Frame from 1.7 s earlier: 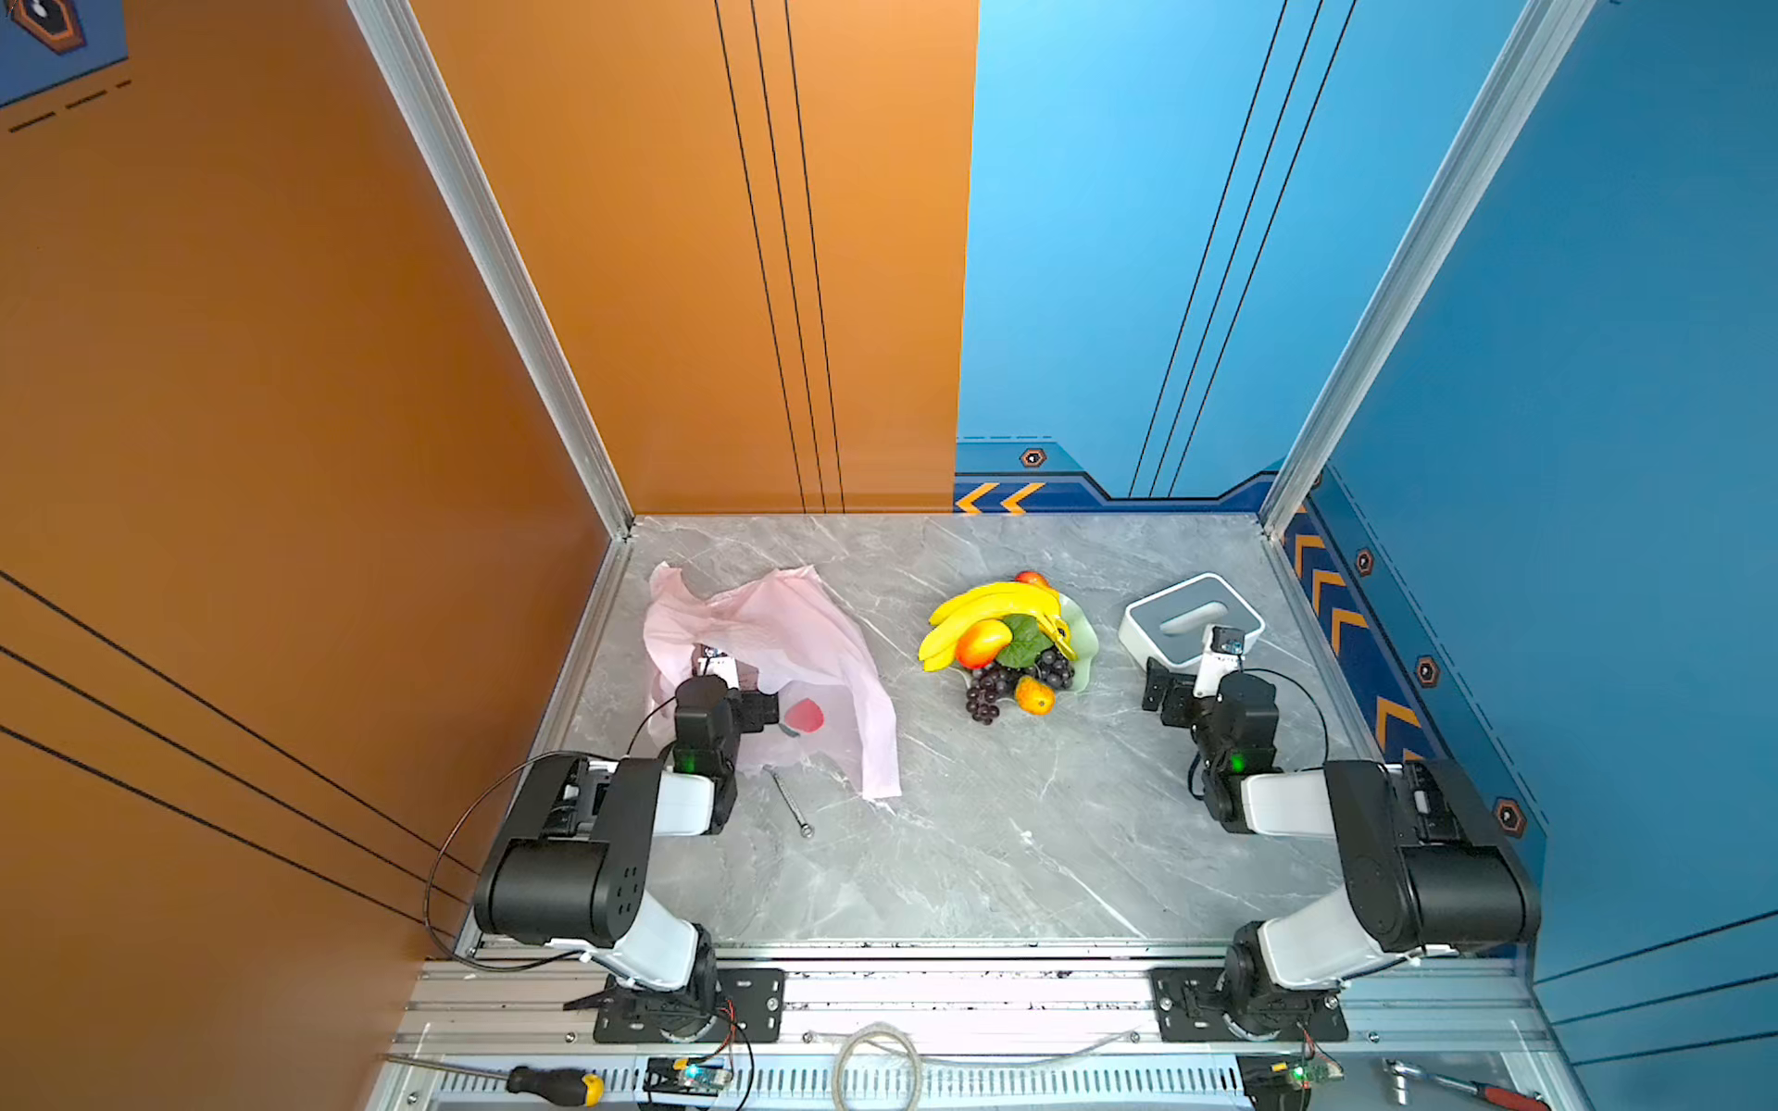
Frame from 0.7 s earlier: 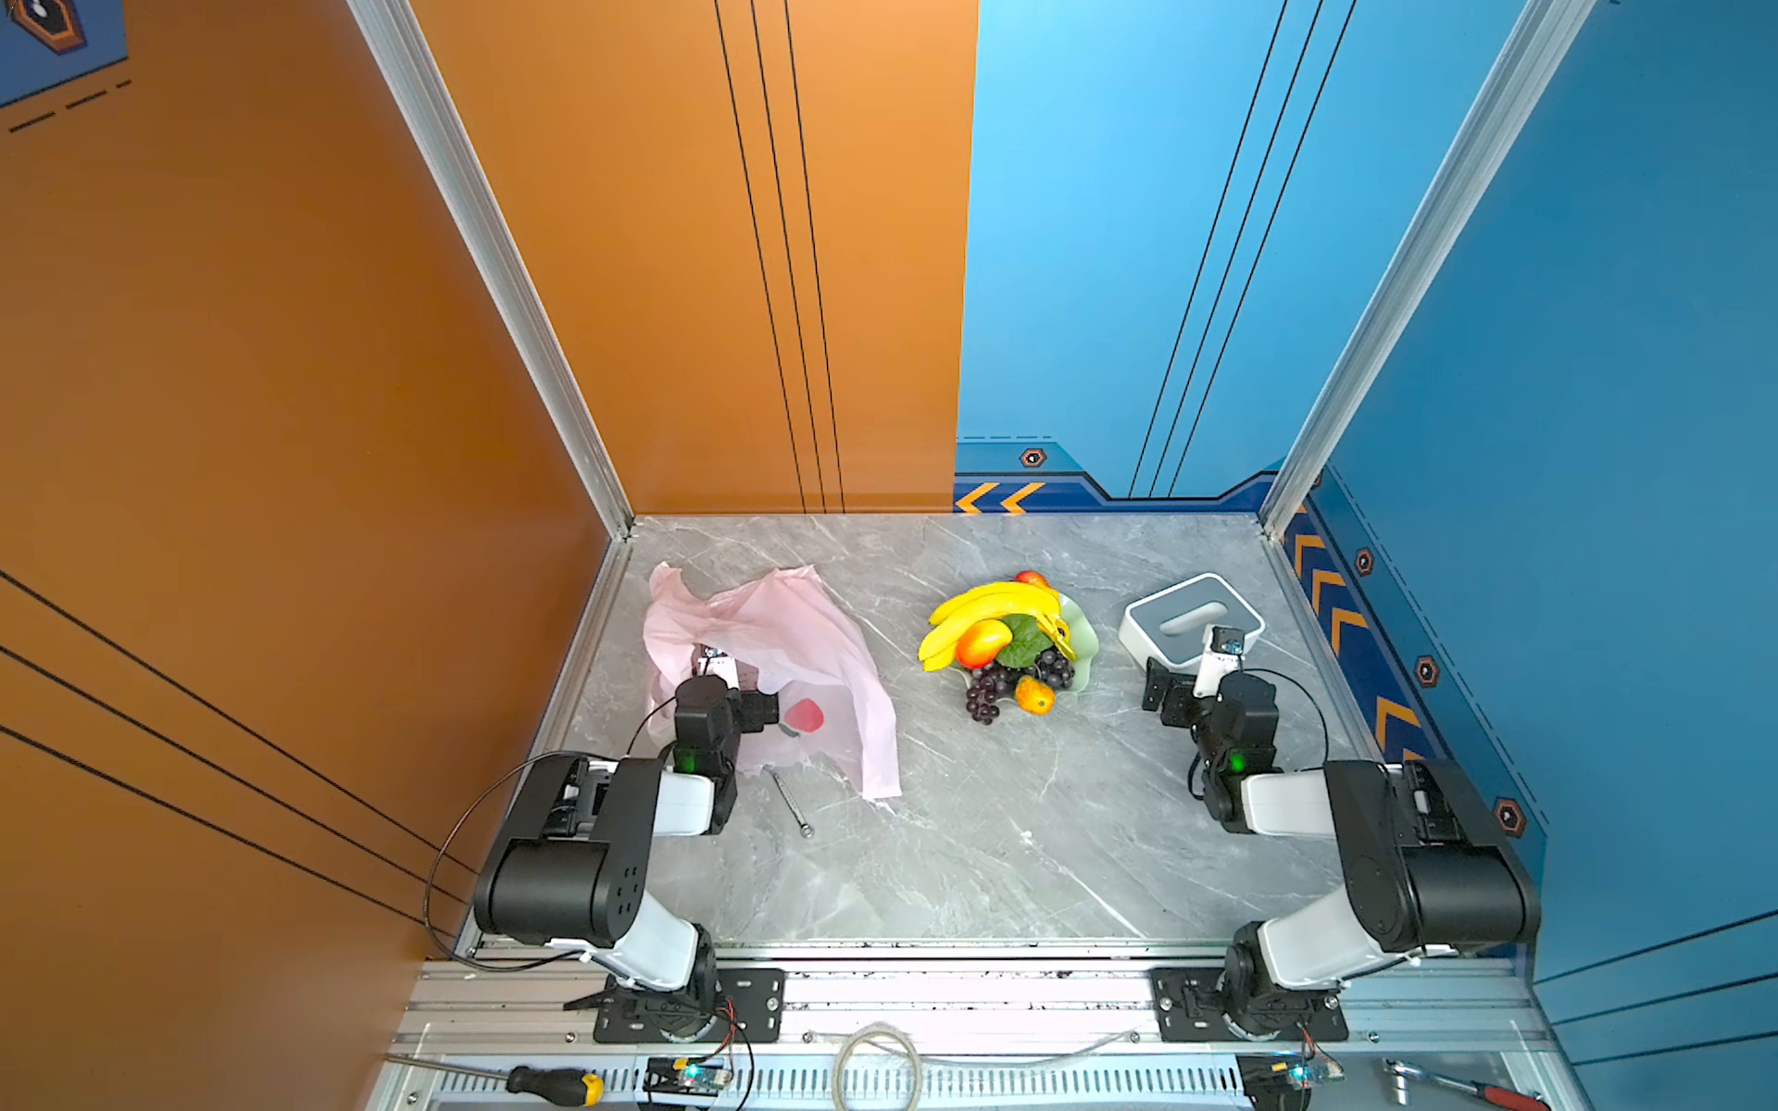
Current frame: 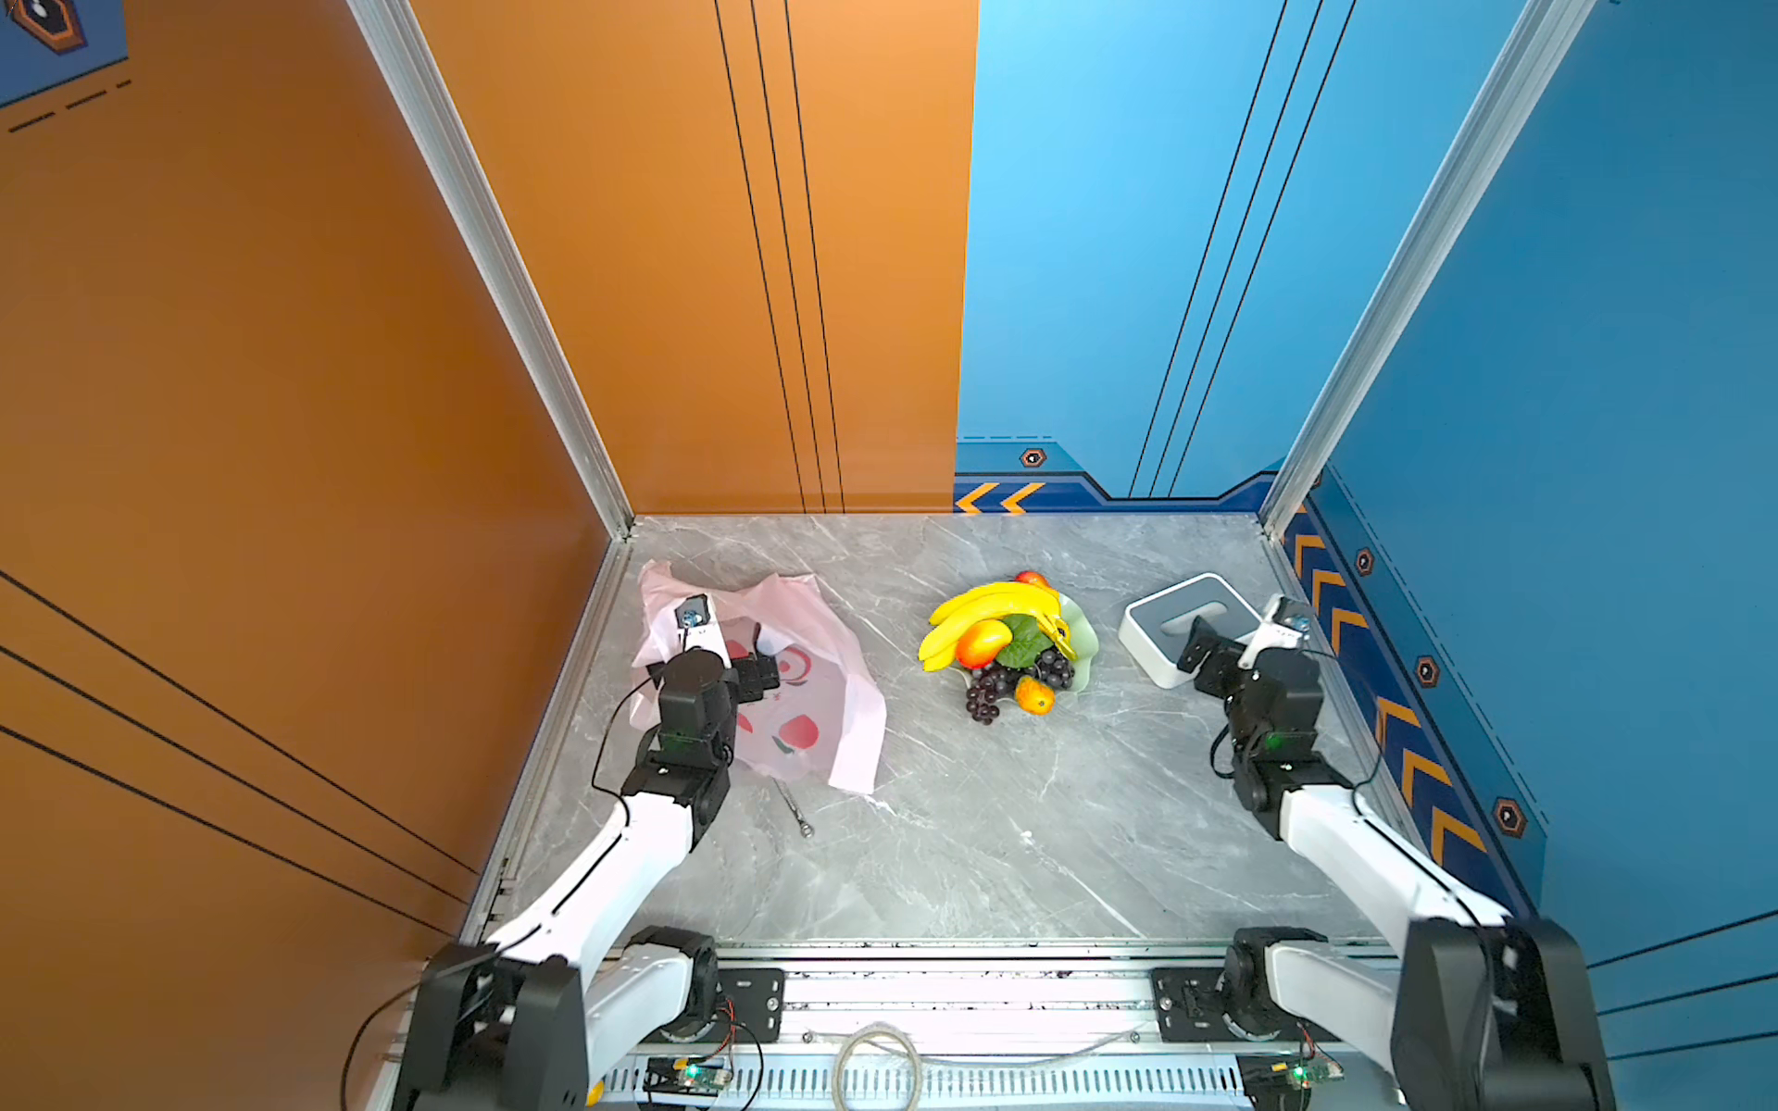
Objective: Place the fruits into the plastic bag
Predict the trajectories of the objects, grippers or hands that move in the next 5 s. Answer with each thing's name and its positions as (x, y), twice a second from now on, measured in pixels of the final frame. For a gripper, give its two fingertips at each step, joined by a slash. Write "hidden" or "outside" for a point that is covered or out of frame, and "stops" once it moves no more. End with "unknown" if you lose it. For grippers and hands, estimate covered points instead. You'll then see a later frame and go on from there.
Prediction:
pink plastic bag: (767, 672) (754, 699) (742, 725) (741, 723) (746, 709) (785, 661) (806, 670) (814, 658) (816, 643) stops
robot's left gripper: (688, 638)/(760, 627) (703, 690)/(770, 664) (755, 748)/(808, 708) (756, 754)/(807, 710) (767, 756)/(811, 706) (852, 776)/(885, 726) (791, 670)/(836, 632) (718, 817)/(806, 817) (775, 788)/(845, 799) (779, 787)/(840, 794) (821, 784)/(821, 785)
robot's right gripper: (1200, 623)/(1270, 647) (1125, 566)/(1194, 587) (864, 737)/(931, 720) (813, 796)/(875, 774) (839, 775)/(840, 774) (892, 665)/(894, 665) (913, 647)/(914, 647) (907, 627)/(909, 627) (890, 610)/(892, 610) (873, 583)/(874, 583) (873, 587)/(874, 587)

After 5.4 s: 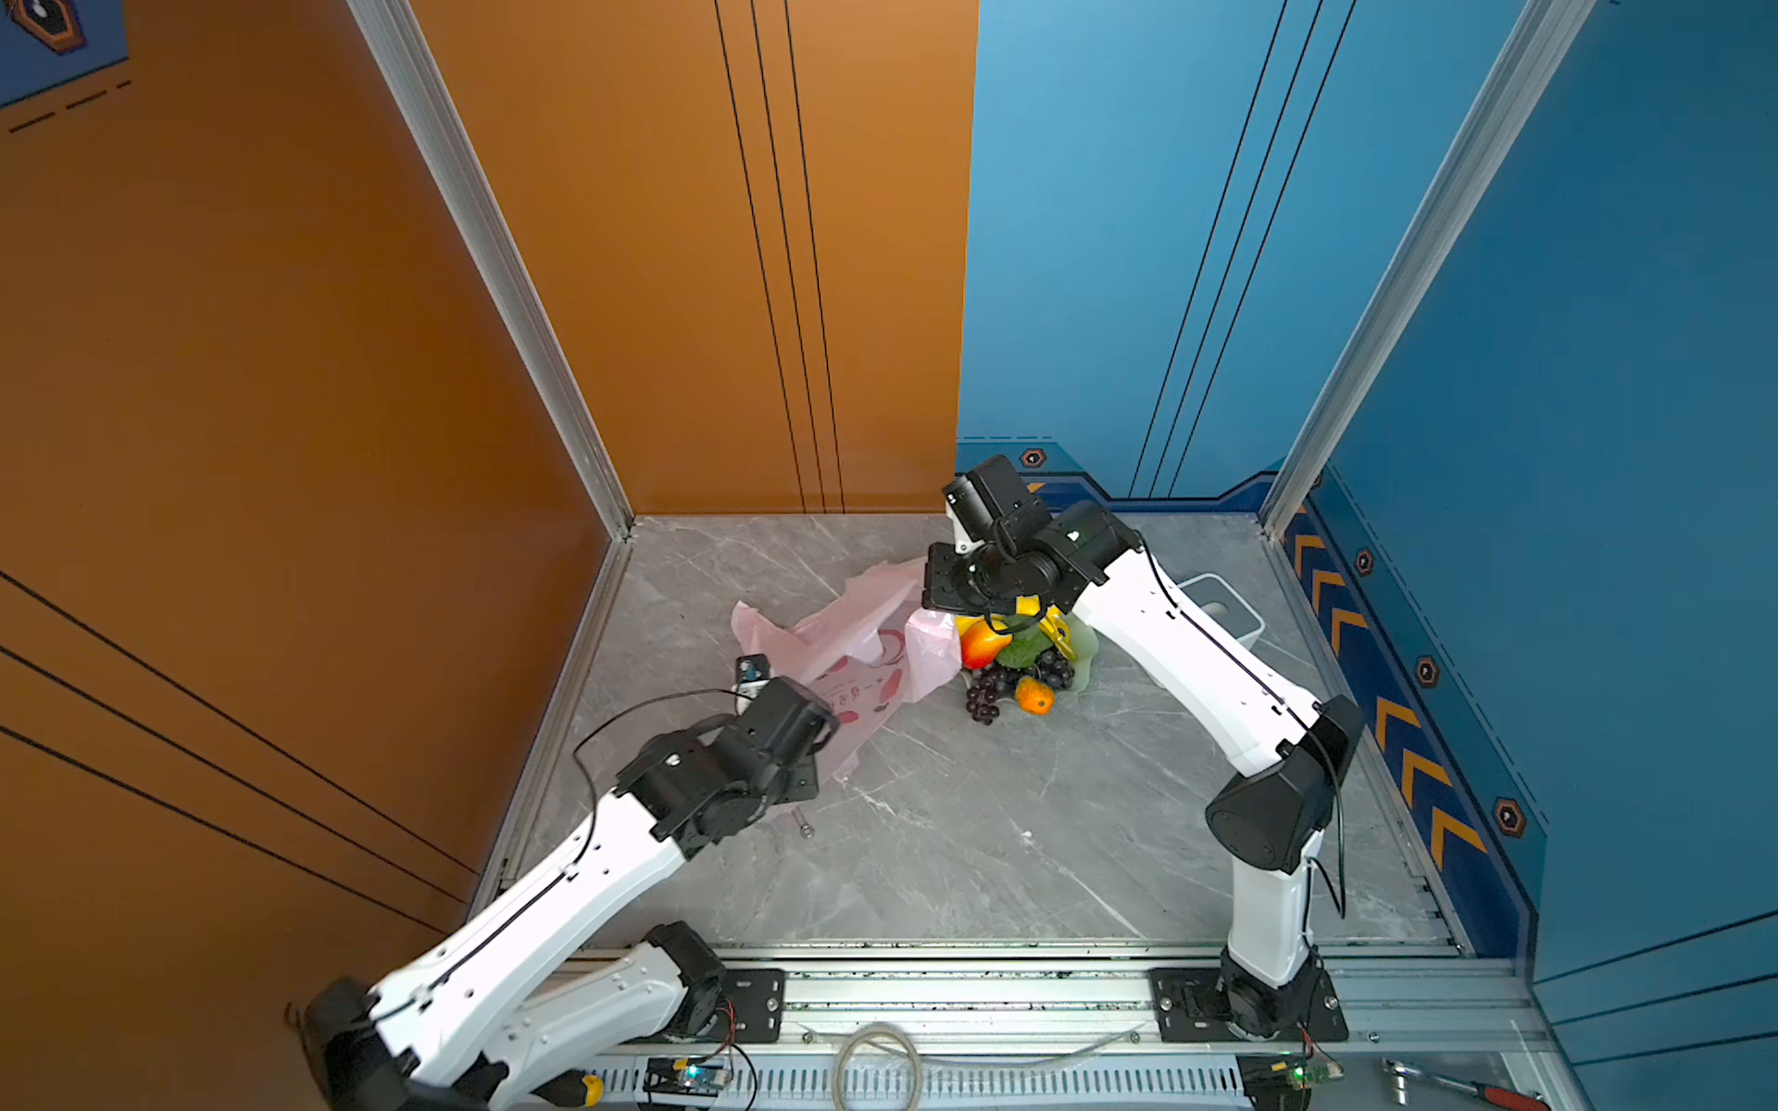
pink plastic bag: (847, 658) (839, 656) (817, 560) (792, 444) (828, 675) (834, 503) (781, 521) (813, 620) (830, 629) (844, 642) (856, 655)
robot's left gripper: (784, 759)/(785, 759) (759, 724)/(760, 724) (805, 506)/(805, 506) (763, 645)/(763, 645) (774, 724)/(774, 724) (771, 503)/(772, 503) (795, 684)/(795, 684) (796, 700)/(796, 700) (801, 702)/(801, 702) (799, 715)/(800, 715) (807, 696)/(807, 696)
robot's right gripper: (931, 594)/(932, 595) (940, 586)/(941, 586) (871, 474)/(872, 474) (952, 516)/(954, 516) (927, 646)/(928, 646) (865, 443)/(867, 442) (929, 553)/(930, 553) (929, 604)/(930, 604) (939, 592)/(940, 592) (929, 577)/(930, 576) (941, 591)/(941, 591)

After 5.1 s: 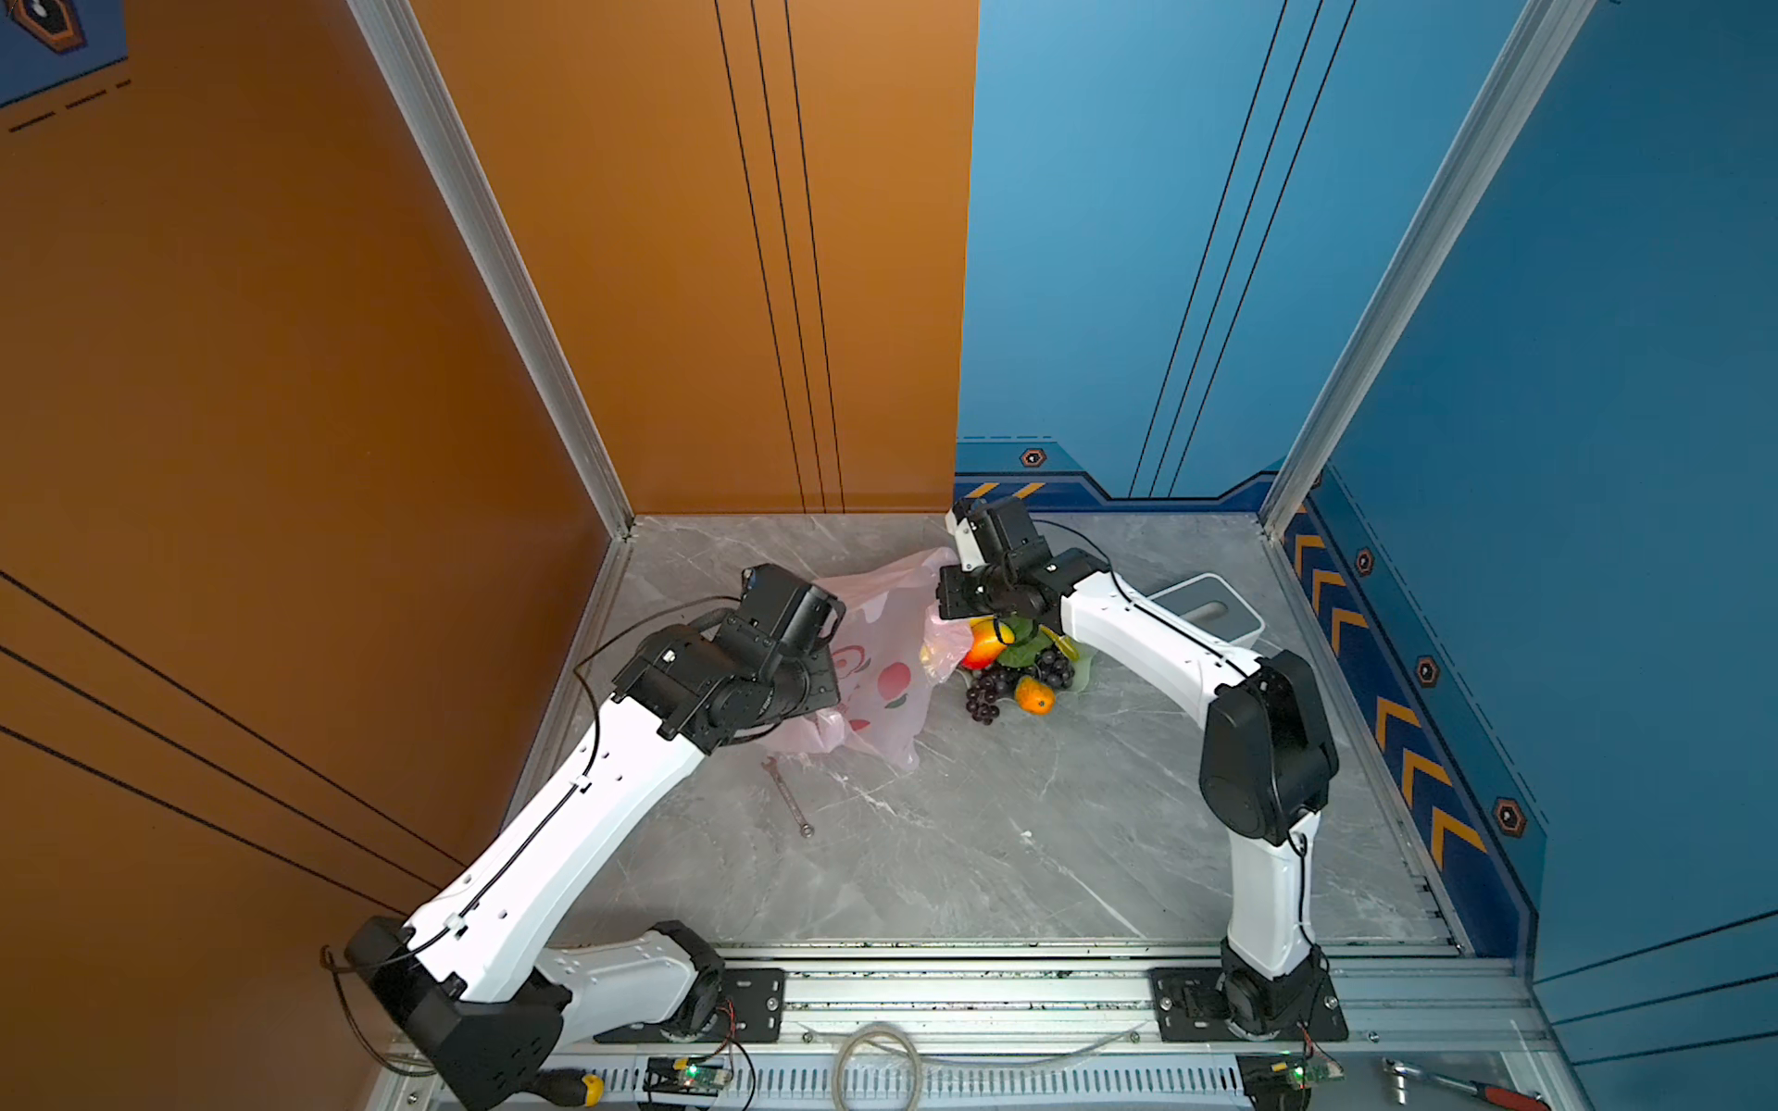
robot's right gripper: (940, 593)/(941, 593) (911, 574)/(925, 573) (914, 563)/(975, 558) (1013, 533)/(1082, 540) (1047, 673)/(1114, 678) (1022, 701)/(1077, 707) (1015, 694)/(1062, 699) (1013, 697)/(1058, 702) (1020, 697)/(1048, 700) stops

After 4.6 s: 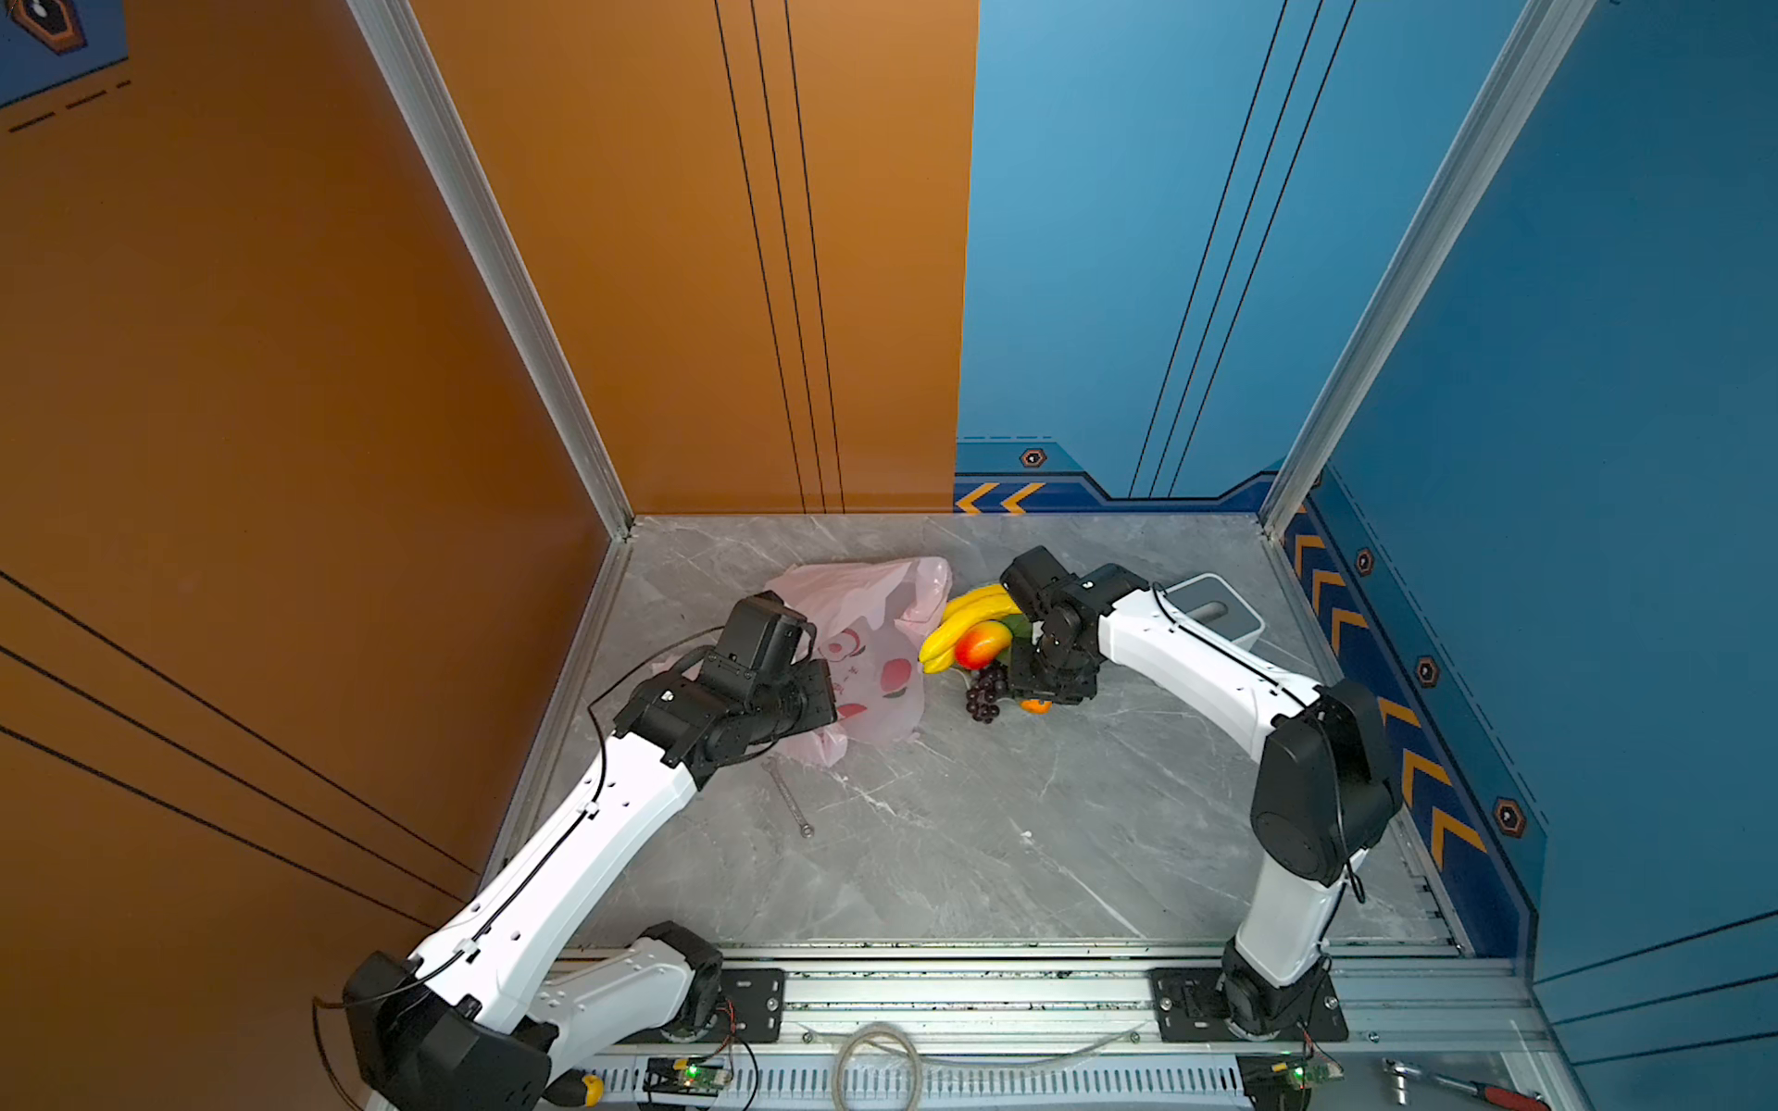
orange: (1034, 694) (1033, 688) (991, 678) (945, 679) (902, 679) (872, 675) (856, 673) hidden hidden hidden hidden
green fruit: (1022, 642) (1016, 643) (969, 656) (921, 659) (877, 661) (849, 658) (839, 655) hidden hidden hidden hidden
robot's right gripper: (1020, 695)/(1045, 698) (1021, 686)/(1046, 691) (975, 671)/(999, 674) (925, 667)/(946, 669) (888, 682)/(908, 684) (856, 671)/(875, 675) (839, 667)/(857, 674) (823, 673)/(847, 682) (803, 665)/(850, 682) (801, 658)/(853, 675) (832, 653)/(894, 664)

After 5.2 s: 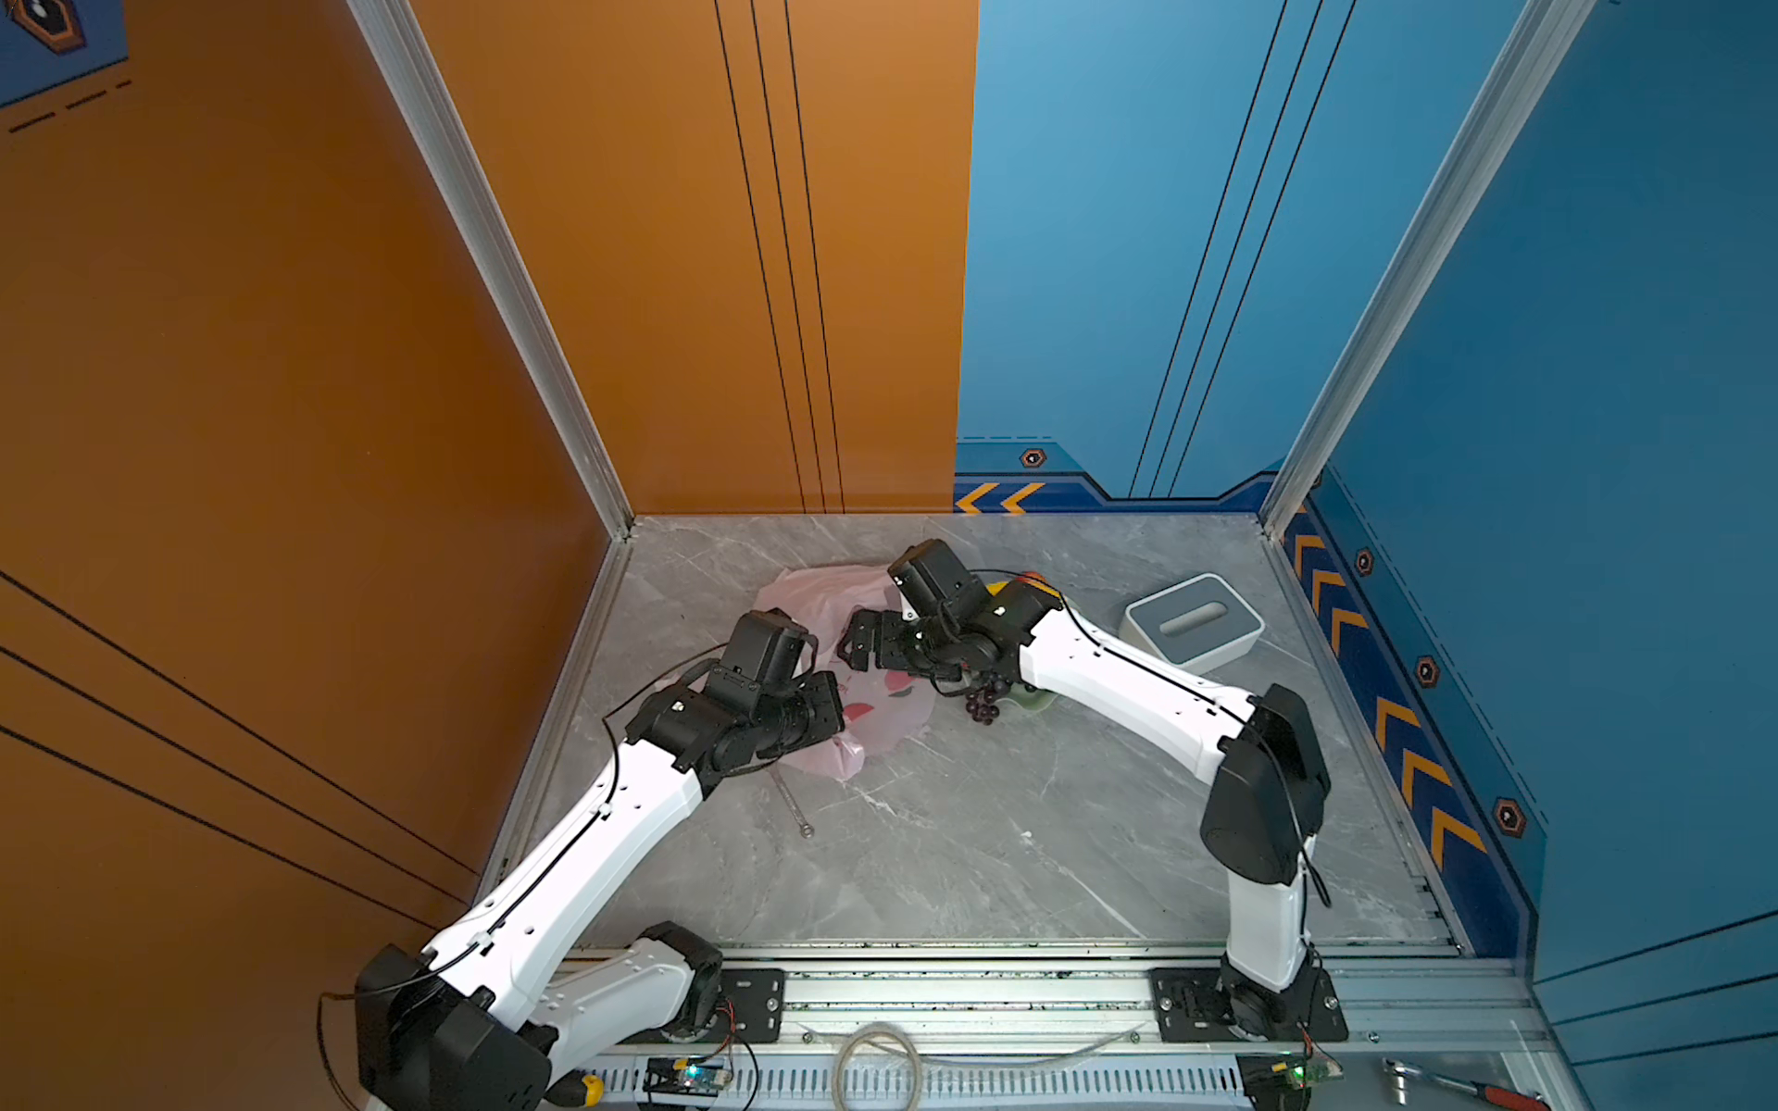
red-yellow mango: hidden hidden (981, 644) (981, 644) (981, 644) hidden hidden hidden hidden (961, 658) (942, 666)
robot's right gripper: (843, 652)/(908, 661) (904, 677)/(975, 668) (961, 652)/(1032, 641) (954, 657)/(1020, 639) (948, 666)/(1010, 636) (955, 664)/(1014, 629) (958, 661)/(1009, 630) (962, 657)/(1008, 629) (980, 627)/(1033, 604) (960, 638)/(1016, 634) (918, 664)/(964, 680)

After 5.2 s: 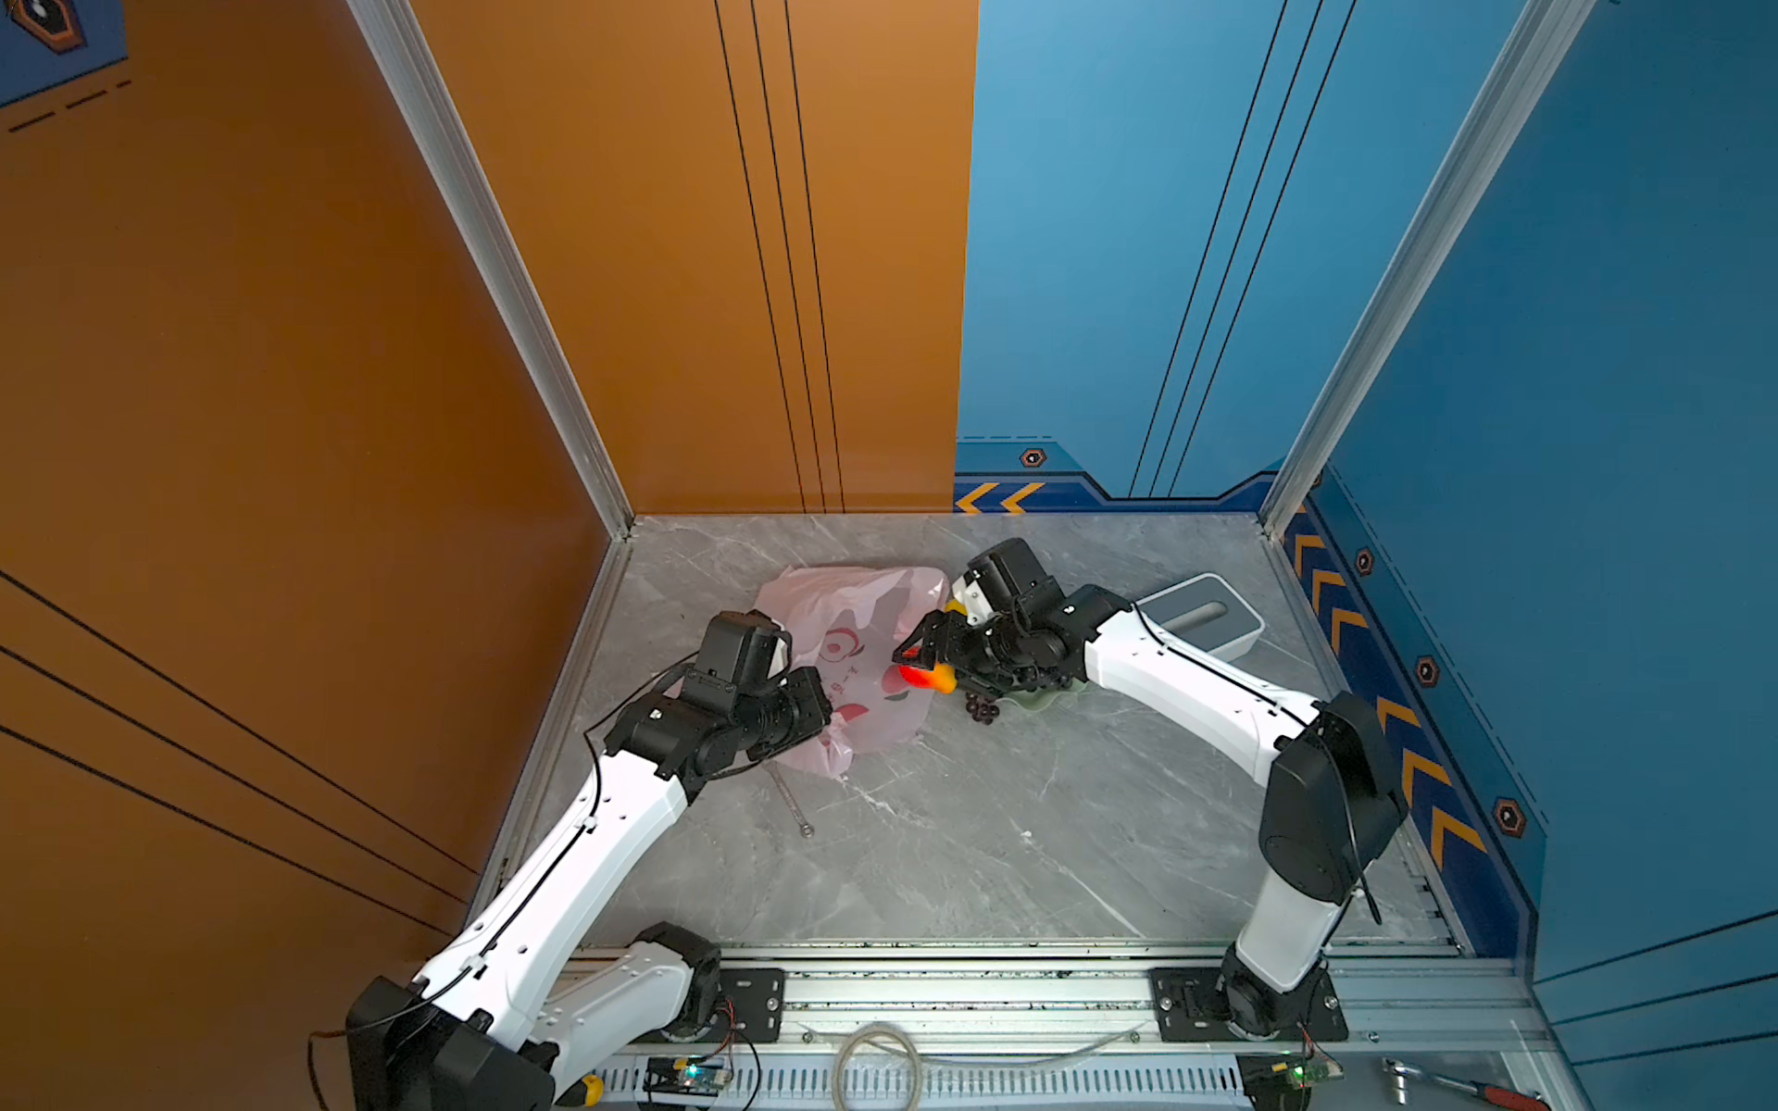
red-yellow mango: (928, 672) (882, 673) (851, 687) (838, 690) (831, 667) hidden hidden (843, 642) stops
robot's right gripper: (901, 660)/(944, 681) (848, 668)/(886, 695) (823, 667)/(860, 694) (811, 674)/(849, 699) (800, 655)/(848, 686) (802, 657)/(854, 684) (791, 667)/(850, 685) (820, 685)/(888, 688) (896, 669)/(970, 664) (1029, 617)/(1103, 611) (1020, 628)/(1081, 613)

